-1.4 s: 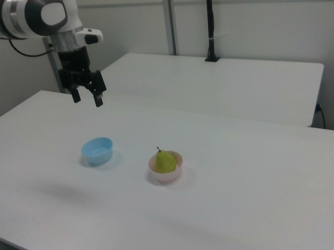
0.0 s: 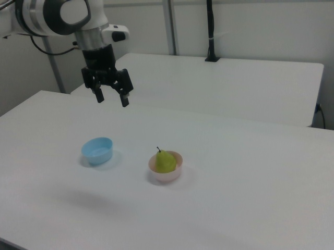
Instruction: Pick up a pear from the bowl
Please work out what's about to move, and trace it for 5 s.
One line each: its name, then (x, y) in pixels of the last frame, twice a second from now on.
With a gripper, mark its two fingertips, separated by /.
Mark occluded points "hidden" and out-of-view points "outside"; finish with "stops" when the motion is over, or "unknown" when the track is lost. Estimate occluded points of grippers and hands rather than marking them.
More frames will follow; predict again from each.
green pear: (165, 162) (165, 162) (165, 162) (165, 162) (165, 162) (165, 162) (165, 162) (163, 158) (162, 154) (160, 149) (177, 146)
gripper: (125, 105)/(103, 102) (156, 114)/(131, 110) (177, 127)/(152, 124) (191, 141)/(166, 137) (179, 144)/(155, 141) (177, 152)/(156, 149) (174, 160)/(156, 158) (174, 163)/(157, 161) (174, 163)/(159, 161) (168, 150)/(152, 149) (180, 143)/(165, 141)

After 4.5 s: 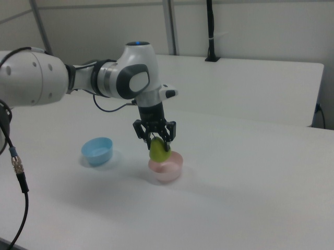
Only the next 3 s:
green pear: (160, 149) (177, 146) (199, 159) (217, 172) (219, 173) (220, 174) (221, 176)
gripper: (168, 151)/(152, 149) (180, 143)/(164, 141) (213, 161)/(196, 158) (227, 176)/(210, 173) (233, 172)/(209, 168) (210, 146)/(185, 143) (154, 115)/(132, 113)

